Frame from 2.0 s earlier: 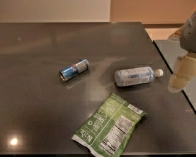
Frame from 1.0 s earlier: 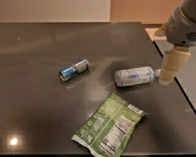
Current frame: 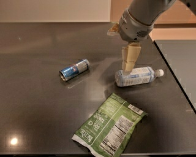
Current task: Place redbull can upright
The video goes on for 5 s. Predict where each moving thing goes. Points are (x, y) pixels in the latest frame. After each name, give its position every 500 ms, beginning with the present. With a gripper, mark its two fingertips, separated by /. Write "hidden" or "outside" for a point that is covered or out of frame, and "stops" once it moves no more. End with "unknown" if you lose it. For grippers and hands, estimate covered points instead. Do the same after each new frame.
blue and silver Red Bull can: (74, 70) (74, 70) (74, 70) (74, 70) (74, 70) (74, 70) (74, 71) (77, 65) (80, 59) (82, 53) (83, 51)
robot gripper: (126, 73)/(108, 34) (111, 75)/(87, 38) (100, 77)/(72, 44) (92, 80)/(62, 52) (87, 85)/(58, 60) (84, 86)/(60, 65) (78, 83)/(64, 71) (77, 75)/(66, 63) (77, 66)/(69, 56) (78, 59)/(72, 50) (78, 57)/(73, 46)

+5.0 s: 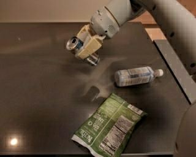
blue and silver Red Bull can: (83, 51) (81, 54) (80, 57) (79, 60) (78, 62) (78, 64) (79, 64) (78, 64) (77, 64) stops
robot gripper: (78, 57)/(73, 46) (76, 59)/(73, 47) (75, 60)/(72, 49) (74, 62)/(72, 50) (74, 64)/(72, 52) (74, 65)/(73, 53) (75, 65)/(74, 53) (74, 64)/(74, 53) (73, 64)/(73, 53) (72, 64)/(73, 53) (78, 69)/(72, 49)

